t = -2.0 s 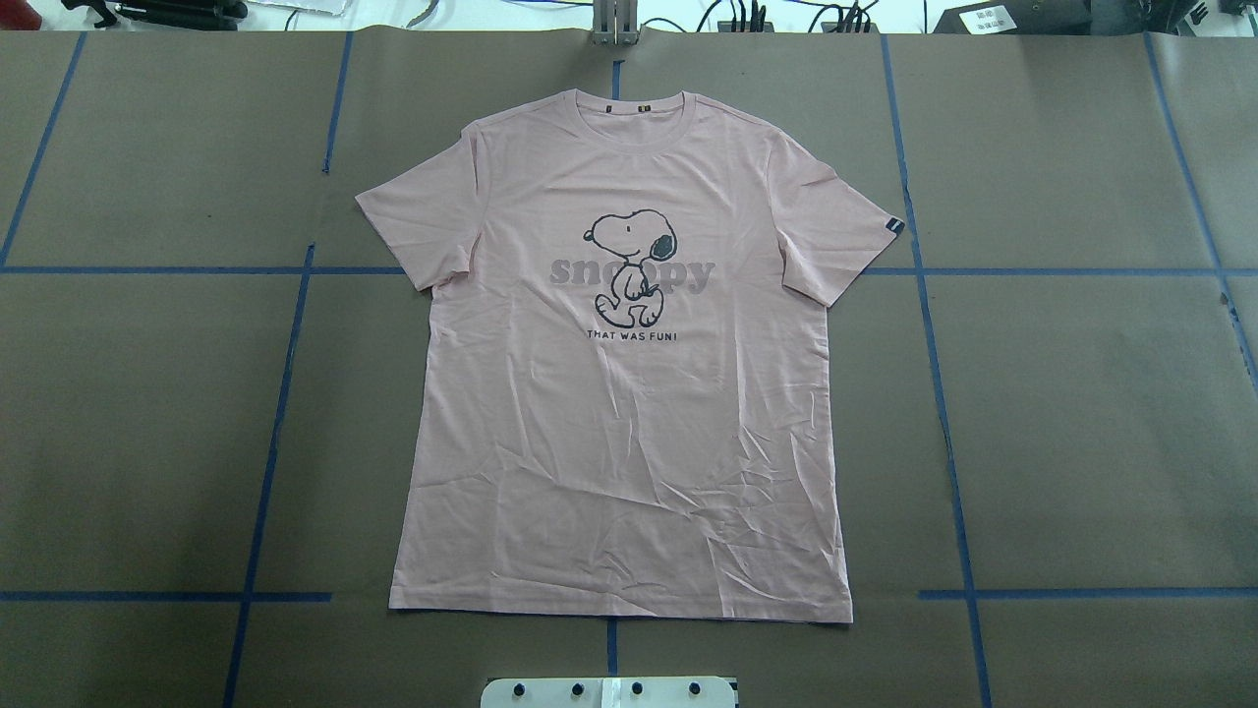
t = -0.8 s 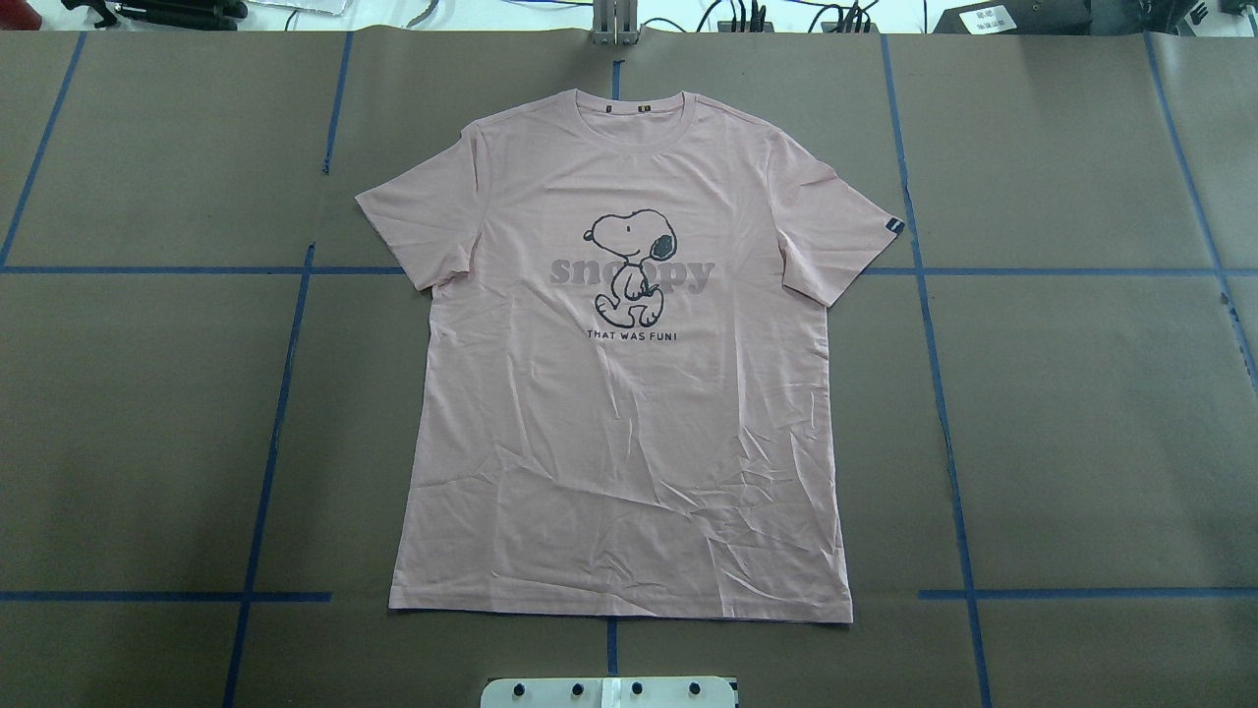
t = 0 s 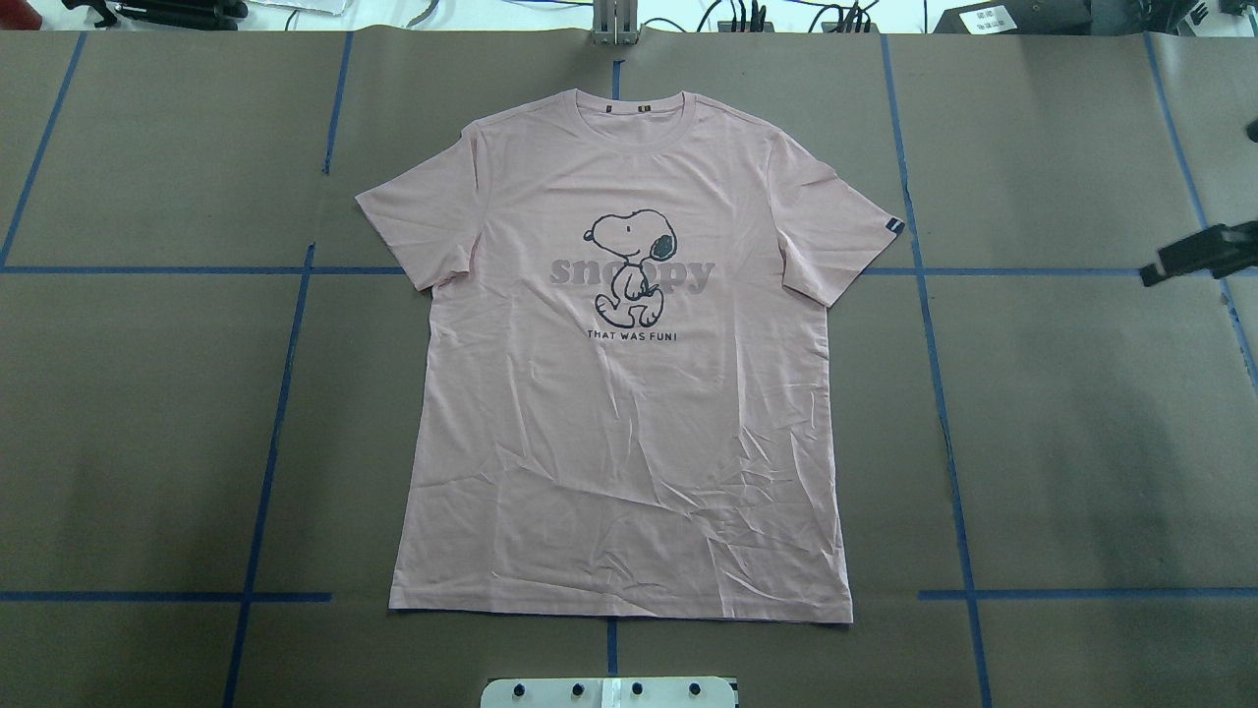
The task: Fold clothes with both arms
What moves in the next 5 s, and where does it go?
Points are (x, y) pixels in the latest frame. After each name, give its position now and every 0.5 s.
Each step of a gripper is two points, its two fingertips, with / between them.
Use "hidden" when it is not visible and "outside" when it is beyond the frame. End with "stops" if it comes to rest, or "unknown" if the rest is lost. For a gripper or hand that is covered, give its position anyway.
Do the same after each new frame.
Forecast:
robot's left gripper: outside outside outside outside outside outside outside outside outside outside (88, 200)/(140, 206)
robot's right gripper: (1148, 283)/(1211, 275) (916, 177)/(983, 190) (852, 196)/(905, 216) (866, 210)/(909, 225) (875, 215)/(914, 229) (886, 221)/(903, 227) (867, 209)/(869, 209) (788, 208)/(790, 209) (760, 207)/(764, 209) (735, 190)/(792, 206) (786, 219)/(855, 241)

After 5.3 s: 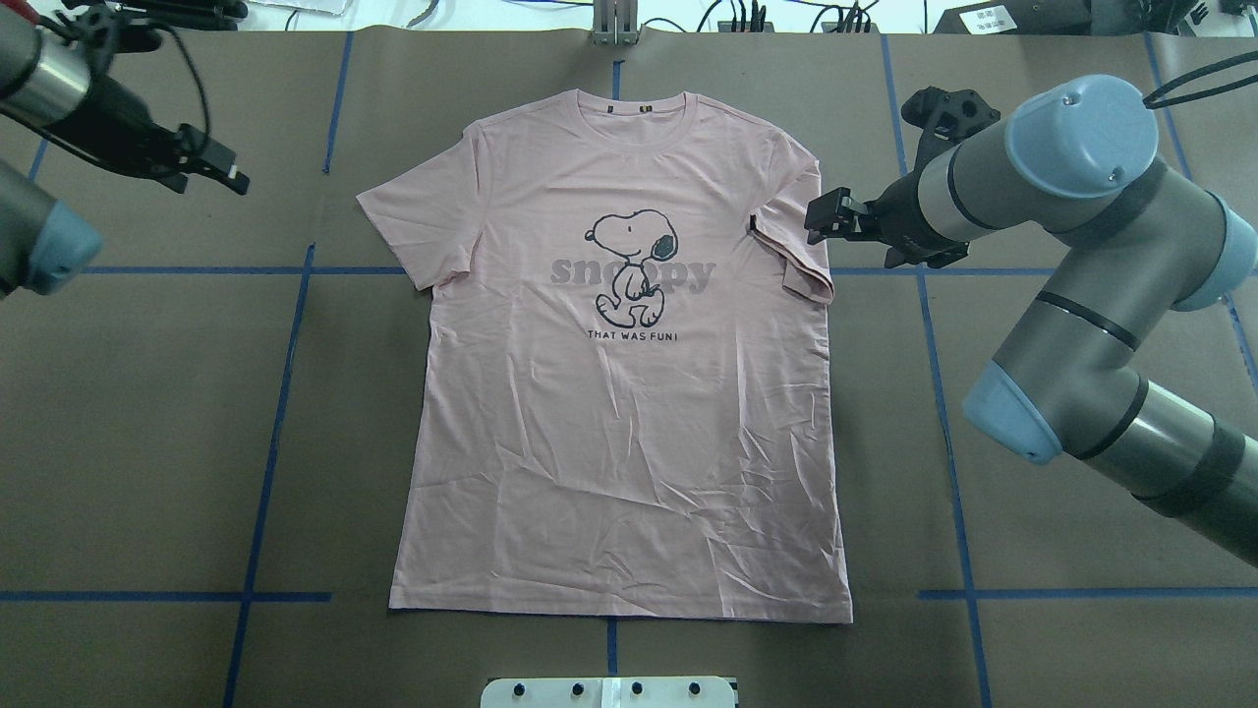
robot's left gripper: (211, 191)/(269, 192) (328, 209)/(388, 208) (341, 212)/(393, 212) (347, 206)/(390, 206) (358, 203)/(385, 204) (405, 183)/(406, 183) (492, 190)/(493, 190) (516, 177)/(518, 177) (522, 195)/(550, 187) (499, 289)/(551, 270) (466, 322)/(518, 303)
robot's right gripper: (815, 239)/(885, 261) (832, 253)/(902, 275) (838, 258)/(907, 280) (839, 257)/(909, 279) (840, 257)/(910, 278) (842, 258)/(912, 279) (846, 256)/(916, 277) (848, 252)/(918, 273) (819, 281)/(888, 303) (739, 411)/(805, 450) (775, 549)/(835, 591)

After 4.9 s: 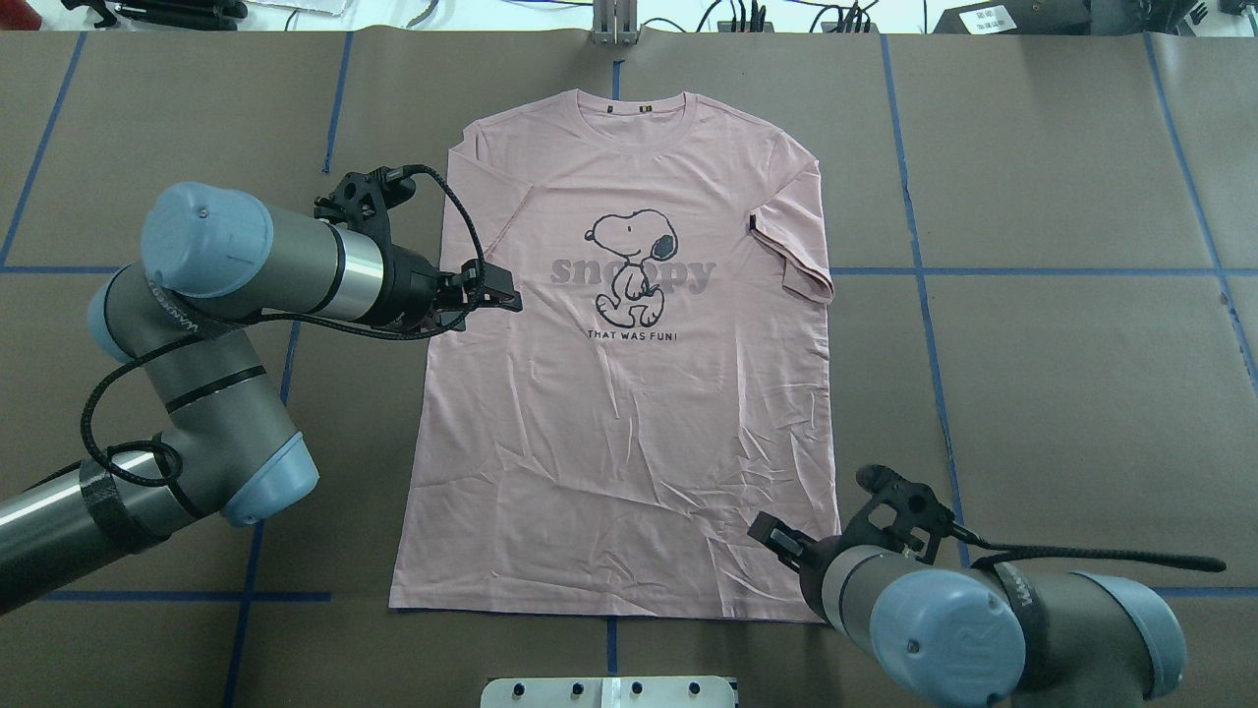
robot's left gripper: (469, 320)/(520, 302) (465, 324)/(517, 303) (464, 324)/(516, 302) (443, 333)/(496, 310) (458, 421)/(513, 388) (412, 560)/(473, 526) (383, 600)/(443, 568) (373, 606)/(432, 576) (373, 609)/(430, 580) (375, 611)/(428, 584) (404, 599)/(408, 597)
robot's right gripper: (763, 525)/(825, 567) (799, 582)/(855, 626) (812, 588)/(862, 627) (835, 609)/(836, 610) (834, 595)/(835, 596) stops

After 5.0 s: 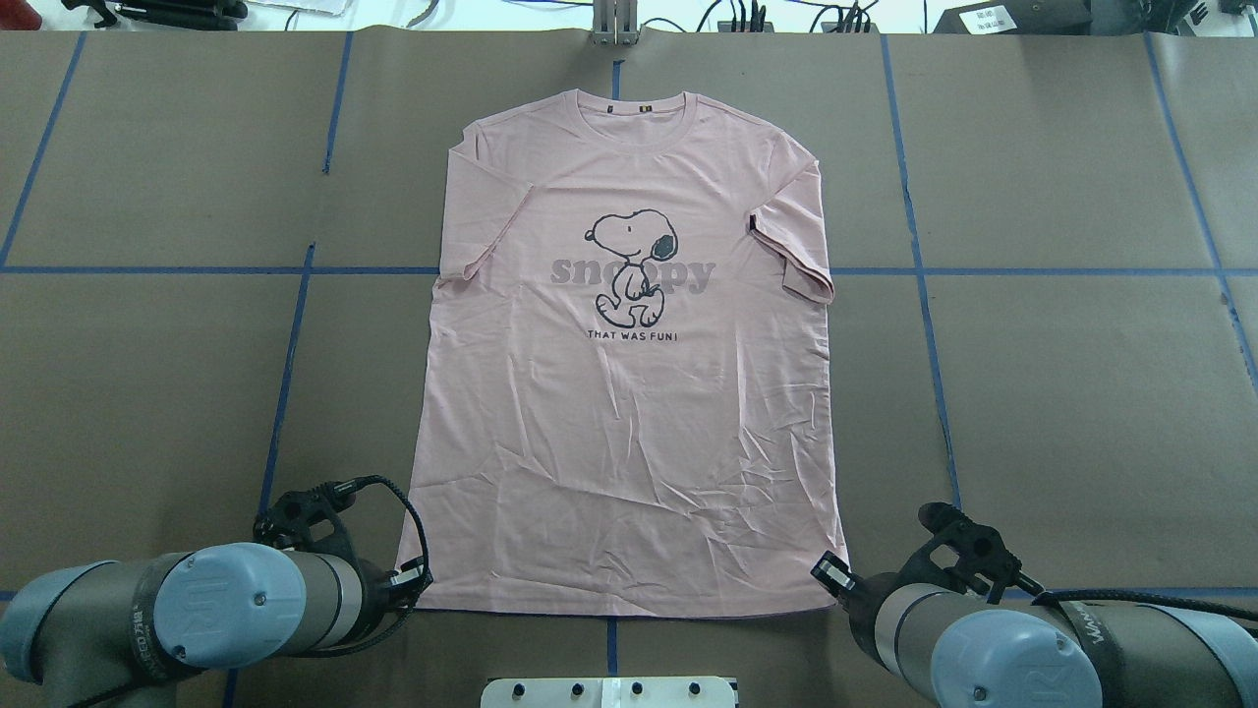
pink Snoopy T-shirt: (627, 362) (629, 384) (631, 406) (630, 336) (630, 292) (630, 273) stops
robot's left gripper: (405, 599)/(408, 597) (418, 635)/(420, 634) (398, 648)/(400, 647) (420, 408)/(421, 407) (414, 254)/(415, 253) (407, 176)/(408, 175) (410, 167)/(411, 166) (428, 177)/(432, 175) (441, 179)/(450, 175) (441, 179)/(460, 169) (443, 187)/(463, 176)
robot's right gripper: (839, 590)/(840, 591) (857, 609)/(858, 610) (885, 597)/(886, 598) (834, 397)/(835, 397) (863, 230)/(864, 230) (827, 145)/(828, 145) (805, 139)/(806, 139) (801, 170)/(802, 170) (797, 171)/(799, 172) (768, 156)/(798, 168) (780, 270)/(820, 287)

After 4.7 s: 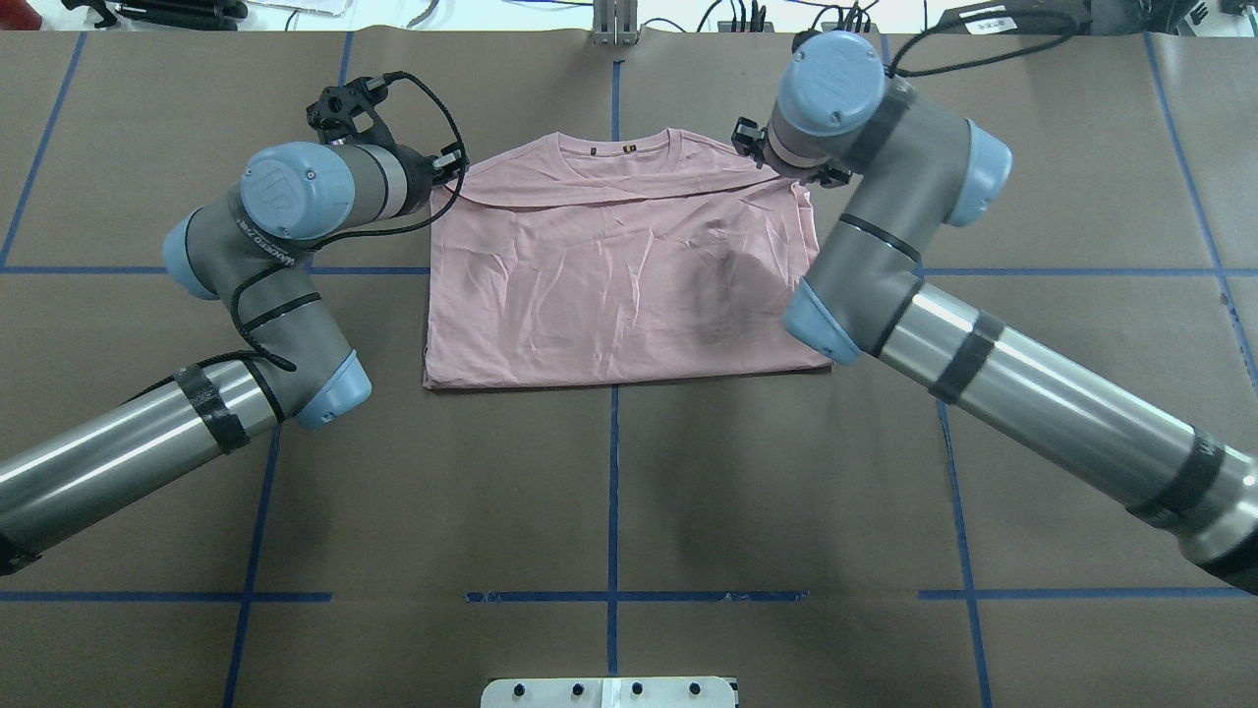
pink Snoopy T-shirt: (627, 265) (627, 265) (627, 265) (627, 265) (627, 265) (627, 265) (656, 290) (702, 358) (741, 422) (741, 440) (741, 457)
robot's left gripper: (441, 183)/(460, 172) (447, 192)/(466, 181) (451, 198)/(470, 187) (456, 204)/(476, 193) (458, 205)/(477, 193) (457, 205)/(476, 194) (457, 205)/(476, 194) (460, 203)/(479, 192) (473, 216)/(497, 200) (466, 330)/(496, 308) (476, 440)/(511, 419)
robot's right gripper: (772, 209)/(812, 225) (790, 308)/(830, 326) (800, 326)/(834, 341) (806, 329)/(839, 344) (805, 338)/(837, 351) (815, 343)/(815, 343) (860, 389)/(861, 389) (886, 540)/(886, 541) (864, 682)/(864, 682) (825, 608)/(873, 635) (817, 512)/(889, 561)

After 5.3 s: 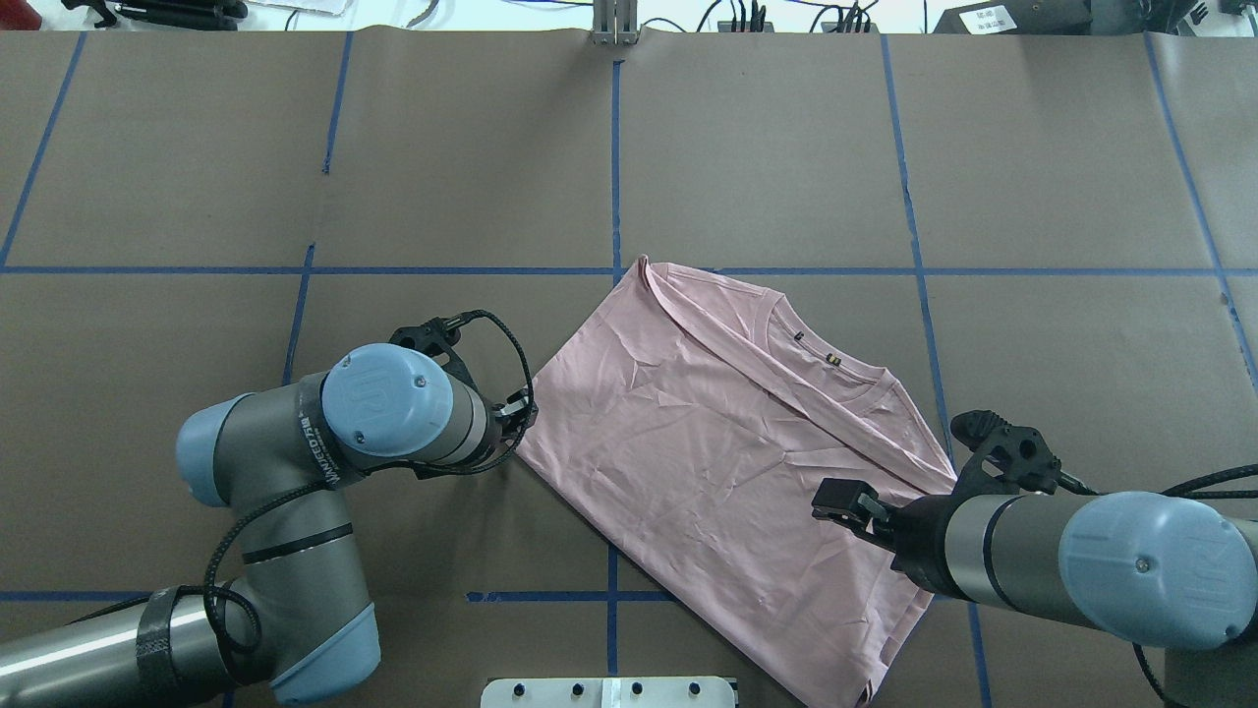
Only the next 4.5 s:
pink Snoopy T-shirt: (741, 468) (741, 468) (735, 466) (692, 446) (616, 371) (576, 331) stops
robot's left gripper: (482, 452)/(517, 432) (496, 441)/(524, 425) (502, 420)/(502, 420) (467, 344)/(467, 344) (459, 187)/(460, 187) (468, 128)/(472, 126) (457, 149)/(465, 144) (457, 154)/(465, 149) (462, 160)/(470, 155) (456, 165)/(463, 159)
robot's right gripper: (819, 508)/(890, 556) (820, 507)/(891, 556) (821, 506)/(892, 555) (818, 504)/(889, 552) (819, 502)/(889, 551) (769, 474)/(835, 521) (663, 458)/(719, 506) (644, 449)/(696, 498) (650, 451)/(697, 495) (657, 455)/(692, 488)

